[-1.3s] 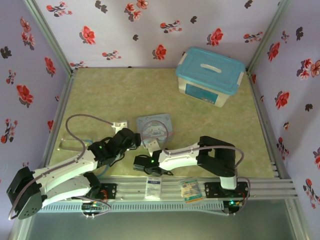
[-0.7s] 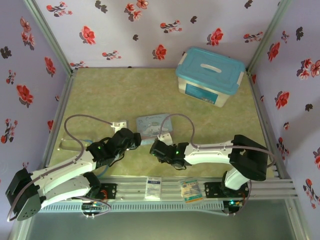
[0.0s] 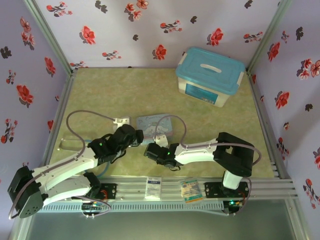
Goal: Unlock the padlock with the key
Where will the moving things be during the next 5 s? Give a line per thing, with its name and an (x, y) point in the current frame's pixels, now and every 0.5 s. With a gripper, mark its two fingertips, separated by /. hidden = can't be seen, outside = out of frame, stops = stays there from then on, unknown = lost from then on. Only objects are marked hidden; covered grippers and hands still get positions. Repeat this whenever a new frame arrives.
light blue cartoon tin box: (154, 129) (154, 127) (154, 124) (154, 122) (153, 120) (154, 119) (155, 115) (155, 114) (155, 112) (156, 108) (157, 107)
brass padlock: hidden hidden hidden (157, 137) (158, 137) (158, 136) (161, 130) (169, 126) (178, 127) (185, 138) (191, 145)
robot's left gripper: (129, 133)/(140, 132) (141, 125)/(151, 127) (140, 126)/(149, 128) (140, 126)/(148, 127) (128, 123)/(141, 121) (133, 121)/(141, 119) (137, 117)/(143, 115) (137, 117)/(142, 115) (134, 116)/(142, 115) (135, 106)/(143, 104) (122, 95)/(134, 93)
robot's right gripper: (160, 153)/(165, 151) (160, 151)/(165, 151) (156, 145)/(160, 146) (156, 141)/(160, 143) (156, 140)/(160, 142) (157, 138)/(160, 140) (159, 130)/(162, 133) (170, 123)/(172, 125) (175, 119)/(179, 121) (188, 142)/(192, 142) (189, 148)/(197, 147)

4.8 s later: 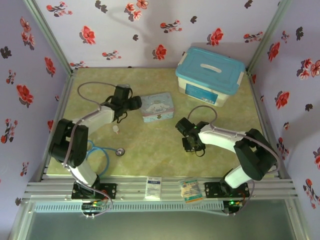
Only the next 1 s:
robot's left gripper: (128, 103)/(138, 101) (110, 98)/(123, 95) (83, 124)/(101, 119)
robot's right gripper: (190, 148)/(195, 147) (188, 145)/(198, 144) (220, 114)/(238, 121)

